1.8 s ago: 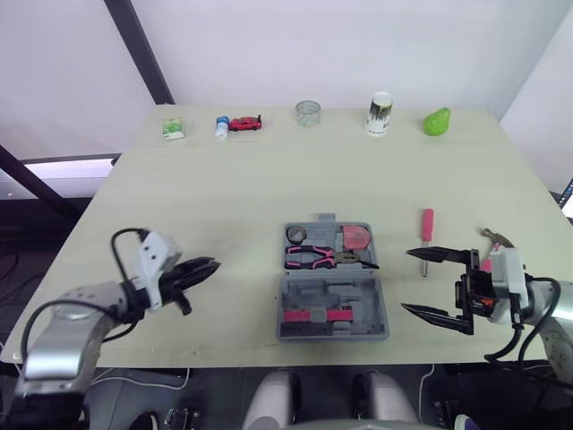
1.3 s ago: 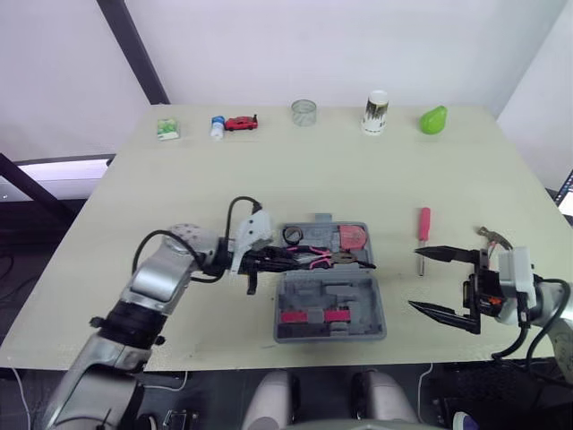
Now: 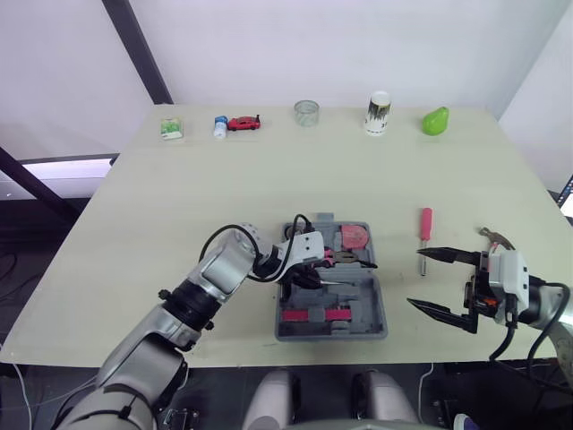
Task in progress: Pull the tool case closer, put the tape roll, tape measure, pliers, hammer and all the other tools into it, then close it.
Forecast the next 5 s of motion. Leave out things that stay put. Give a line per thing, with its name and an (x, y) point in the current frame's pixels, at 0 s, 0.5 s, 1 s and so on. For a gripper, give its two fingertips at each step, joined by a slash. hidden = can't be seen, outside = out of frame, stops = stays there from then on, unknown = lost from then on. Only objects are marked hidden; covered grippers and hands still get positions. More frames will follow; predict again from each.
left gripper: (321, 280)/(321, 287) (326, 279)/(326, 286) (328, 273)/(330, 298) (329, 256)/(332, 281) (329, 244)/(332, 263) (324, 261)/(325, 272) (315, 271)/(316, 276) (289, 258)/(292, 262) (263, 244)/(268, 249) (214, 260)/(230, 270) (165, 277)/(193, 290)
right gripper: (416, 251)/(406, 298) (414, 248)/(403, 296) (411, 248)/(401, 296) (410, 248)/(398, 296) (408, 247)/(397, 295) (409, 247)/(398, 294) (415, 248)/(402, 292) (438, 248)/(418, 283) (461, 248)/(435, 274) (502, 268)/(470, 286) (542, 288)/(505, 299)

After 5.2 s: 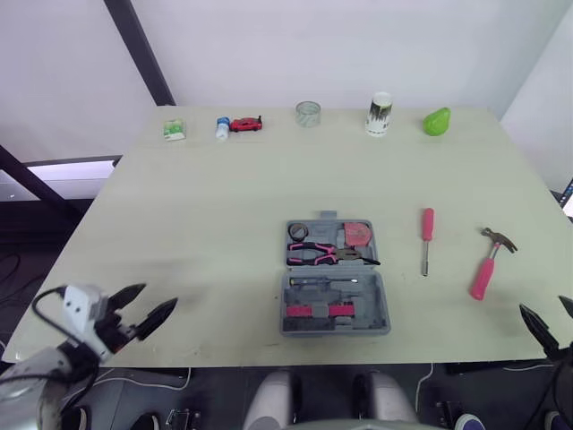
pink-handled hammer: (487, 261) (487, 261) (484, 258) (481, 257) (476, 268) (465, 295) (450, 305) (439, 292) (454, 292) (462, 290) (460, 298)
pink-handled screwdriver: (424, 237) (424, 237) (424, 237) (424, 237) (424, 237) (424, 237) (421, 236) (421, 235) (443, 243) stops
left gripper: (146, 284)/(178, 298) (237, 220)/(257, 253) (273, 218)/(283, 261) (295, 215)/(298, 265) (294, 216)/(297, 268) (291, 224)/(292, 277) (294, 227)/(293, 282) (299, 228)/(297, 283) stops
right gripper: (559, 296)/(519, 304) (507, 244)/(479, 238) (497, 239)/(470, 237) (488, 238)/(470, 238) (478, 250)/(471, 249) (460, 274)/(452, 273) (444, 285)/(436, 284) (436, 273)/(428, 273) (452, 271)/(444, 271) (460, 271)/(452, 271) (457, 279)/(449, 279)

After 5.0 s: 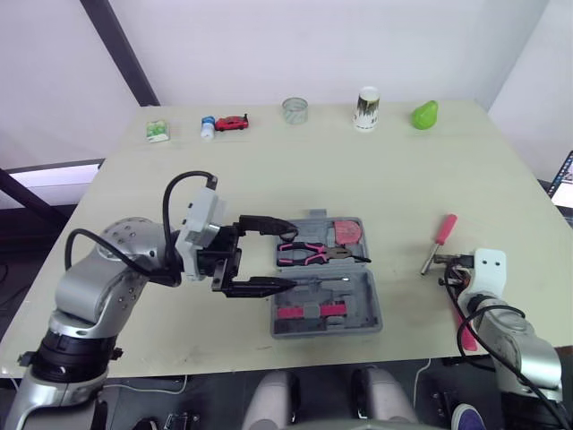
pink-handled hammer: (460, 298) (443, 291) (436, 292) (436, 292) (436, 292) (436, 292) (436, 292) (430, 288) (427, 283) (434, 270) (438, 267)
left gripper: (297, 228)/(297, 284) (295, 230)/(295, 285) (295, 231)/(294, 287) (294, 231)/(293, 288) (292, 230)/(292, 284) (287, 237)/(285, 292) (283, 240)/(282, 295) (286, 240)/(284, 298) (288, 236)/(288, 294) (293, 233)/(293, 290) (297, 231)/(297, 287)
right gripper: (457, 279)/(449, 279) (441, 271)/(432, 271) (439, 268)/(419, 269) (458, 255)/(417, 264) (442, 236)/(436, 271) (426, 253)/(450, 287) (422, 258)/(447, 282) (426, 258)/(436, 267) (435, 264)/(440, 269) (443, 274)/(443, 279) (446, 288)/(443, 292)

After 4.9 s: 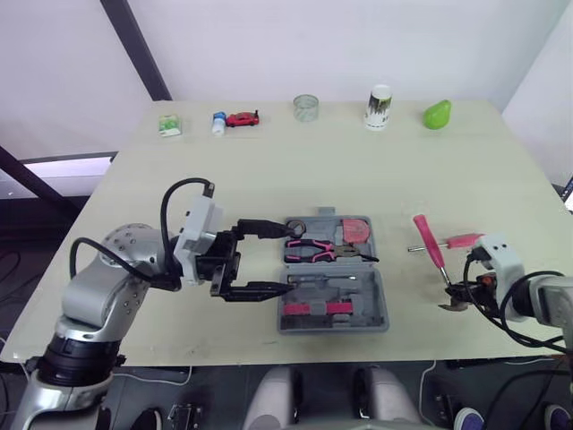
pink-handled hammer: (441, 265) (428, 276) (416, 279) (414, 279) (414, 279) (414, 279) (414, 279) (415, 281) (368, 278) (344, 284) (328, 289)
left gripper: (296, 231)/(296, 287) (299, 233)/(297, 287) (298, 234)/(297, 290) (297, 235)/(297, 291) (297, 235)/(297, 291) (298, 233)/(297, 291) (299, 232)/(297, 290) (286, 242)/(280, 300) (246, 256)/(240, 309) (234, 255)/(228, 309) (228, 254)/(222, 308)
right gripper: (449, 286)/(446, 290) (437, 295)/(433, 299) (431, 286)/(406, 301) (433, 281)/(400, 297) (435, 281)/(404, 293) (427, 282)/(409, 289) (420, 284)/(414, 288) (425, 284)/(420, 291) (381, 276)/(379, 283) (357, 281)/(356, 288) (342, 285)/(342, 291)

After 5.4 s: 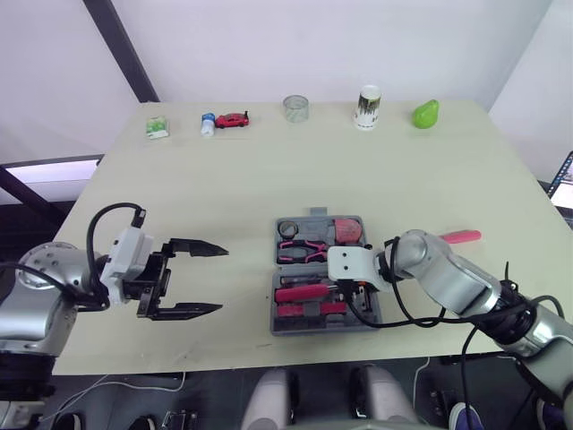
left gripper: (229, 253)/(223, 306) (230, 256)/(223, 310) (233, 256)/(226, 309) (236, 256)/(230, 309) (238, 255)/(232, 309) (220, 244)/(229, 285) (178, 261)/(200, 287) (159, 266)/(186, 287) (147, 265)/(177, 284) (201, 233)/(227, 262) (238, 211)/(258, 247)
right gripper: (339, 286)/(339, 292) (336, 286)/(336, 292) (329, 283)/(333, 294) (323, 281)/(329, 294) (319, 287)/(320, 293) (367, 242)/(364, 246) (469, 260)/(452, 267) (502, 269)/(475, 276) (515, 271)/(481, 277) (448, 238)/(415, 244) (433, 230)/(399, 235)

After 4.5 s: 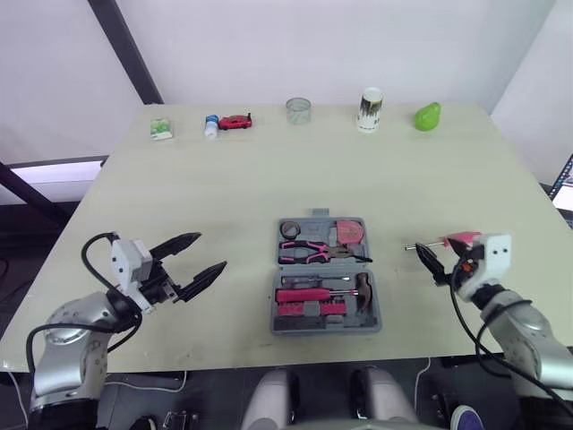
pink-handled screwdriver: (446, 240) (446, 240) (446, 240) (446, 240) (446, 240) (446, 240) (446, 241) (447, 243) (448, 245) (426, 281) (419, 289)
left gripper: (201, 233)/(227, 262) (238, 211)/(258, 247) (268, 198)/(281, 242) (273, 194)/(286, 241) (273, 193)/(283, 242) (272, 192)/(282, 242) (273, 192)/(282, 242) (275, 194)/(286, 243) (277, 196)/(289, 244) (280, 200)/(289, 250) (281, 203)/(289, 254)
right gripper: (448, 238)/(415, 244) (433, 230)/(399, 235) (451, 232)/(425, 231) (440, 235)/(422, 240) (439, 238)/(429, 243) (439, 239)/(432, 245) (441, 241)/(434, 246) (445, 245)/(438, 248) (450, 248)/(442, 250) (428, 281)/(421, 286) (426, 284)/(407, 291)

